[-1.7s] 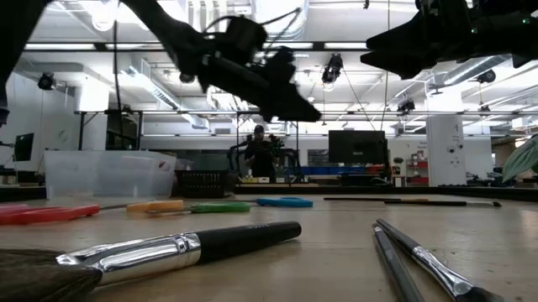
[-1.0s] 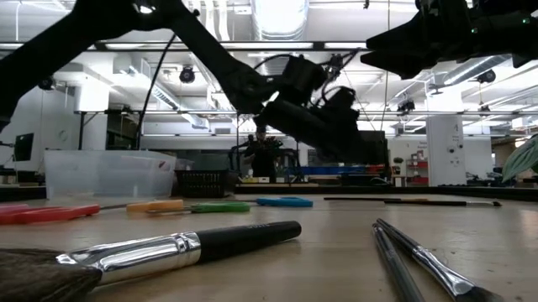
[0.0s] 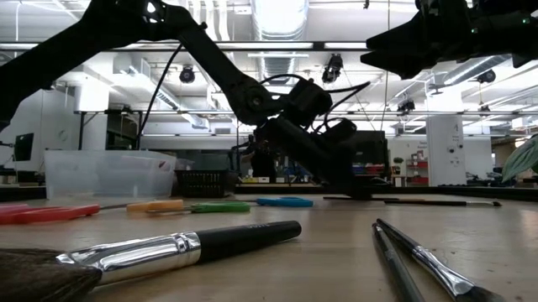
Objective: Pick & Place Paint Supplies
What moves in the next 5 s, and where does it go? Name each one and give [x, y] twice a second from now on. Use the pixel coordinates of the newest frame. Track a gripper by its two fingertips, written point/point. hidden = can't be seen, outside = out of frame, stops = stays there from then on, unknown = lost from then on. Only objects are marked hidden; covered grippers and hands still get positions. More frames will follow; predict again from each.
thin long paintbrush with orange tip: [376, 200] [376, 200] [376, 200] [375, 200] [374, 200] [373, 200] [372, 200] [370, 199] [361, 189] [327, 149] [251, 116]
robot's left gripper: [366, 196]/[370, 197] [370, 194]/[374, 195] [366, 187]/[370, 188] [357, 196]/[361, 197] [356, 202]/[360, 203] [358, 205]/[359, 205] [358, 205]/[358, 205] [355, 191]/[355, 191] [345, 186]/[345, 186] [313, 141]/[313, 141] [247, 108]/[247, 108]

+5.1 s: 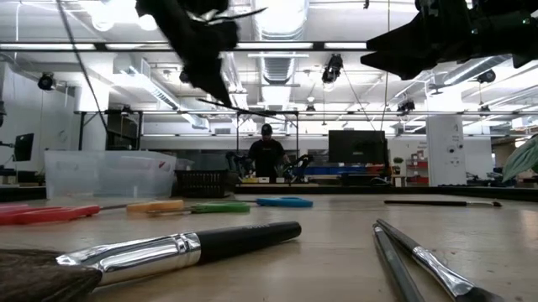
thin long paintbrush with orange tip: [236, 109] [167, 107] [149, 113] [132, 124] [141, 96] [132, 112] [124, 129] [111, 157] [112, 170] [113, 190] [113, 190]
robot's left gripper: [229, 106]/[229, 106] [161, 106]/[161, 106] [138, 110]/[138, 110] [123, 120]/[123, 120] [136, 93]/[136, 93] [110, 109]/[110, 109] [108, 121]/[108, 121] [100, 150]/[100, 150] [103, 151]/[102, 151] [105, 149]/[100, 153] [118, 128]/[114, 131]

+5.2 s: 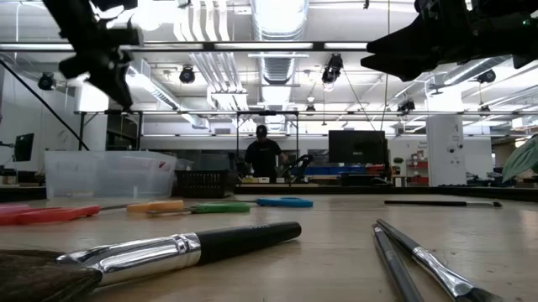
large fluffy brush with black handle: [145, 256] [145, 256] [145, 256] [145, 256] [145, 256] [145, 256] [145, 256] [145, 256] [145, 256] [126, 253] [122, 253]
robot's left gripper: [132, 105]/[129, 107] [180, 36]/[181, 30] [196, 25]/[195, 17] [198, 39]/[197, 29] [204, 32]/[206, 19] [205, 35]/outside [216, 51]/outside [248, 131]/[276, 103] [239, 201]/[266, 199] [229, 227]/[256, 237] [225, 233]/[246, 240]

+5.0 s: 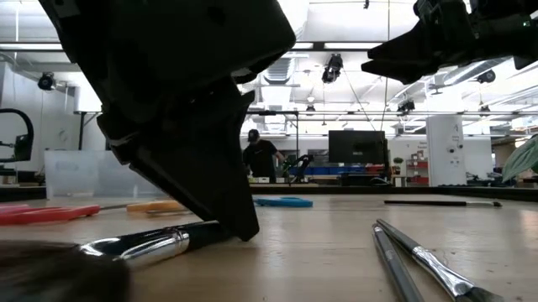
large fluffy brush with black handle: [122, 253] [125, 242] [128, 232] [114, 223] [94, 141] [104, 94] [113, 65] [114, 102] [114, 136] [112, 155] [110, 174]
robot's left gripper: [225, 233]/[246, 240] [236, 235]/[237, 236] [234, 236]/[238, 237] [226, 218]/[230, 219] [194, 152]/[194, 152] [164, 93]/[163, 94] [171, 81]/[171, 82] [160, 114]/[160, 115] [147, 150]/[147, 150] [144, 165]/[144, 165] [146, 165]/[145, 166]

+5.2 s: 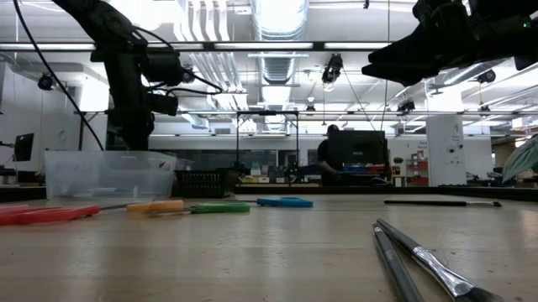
slim black brush with small tip: [397, 267] [397, 267] [397, 267] [397, 267] [397, 267] [397, 267] [392, 268] [385, 269] [378, 271] [316, 271] [266, 271]
flat brush with gray handle and silver ferrule: [437, 266] [437, 266] [437, 266] [437, 266] [437, 266] [437, 266] [441, 266] [447, 267] [454, 267] [459, 266] [461, 265]
robot's left gripper: [146, 165]/[145, 166] [147, 163]/[146, 164] [169, 126]/[173, 123] [179, 97]/[187, 91] [190, 77]/[202, 64] [245, 109]/[264, 90] [308, 145]/[339, 127] [333, 195]/[372, 183] [407, 178]/[463, 148] [403, 245]/[464, 224] [298, 171]/[331, 156]

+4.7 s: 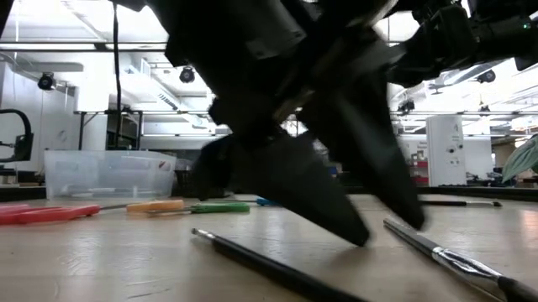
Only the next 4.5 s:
slim black brush with small tip: [277, 271] [258, 272] [258, 272] [258, 272] [258, 272] [278, 272] [312, 249] [311, 229] [301, 211] [256, 131]
flat brush with gray handle and silver ferrule: [461, 265] [461, 265] [461, 265] [461, 265] [461, 265] [461, 265] [469, 260] stops
robot's left gripper: [365, 238]/[415, 222] [254, 162]/[273, 154] [199, 133]/[132, 143] [254, 189]/[208, 194] [233, 242]/[186, 258] [232, 246]/[210, 256] [238, 245]/[238, 245] [237, 229]/[236, 229] [236, 200]/[235, 201] [208, 126]/[208, 126]

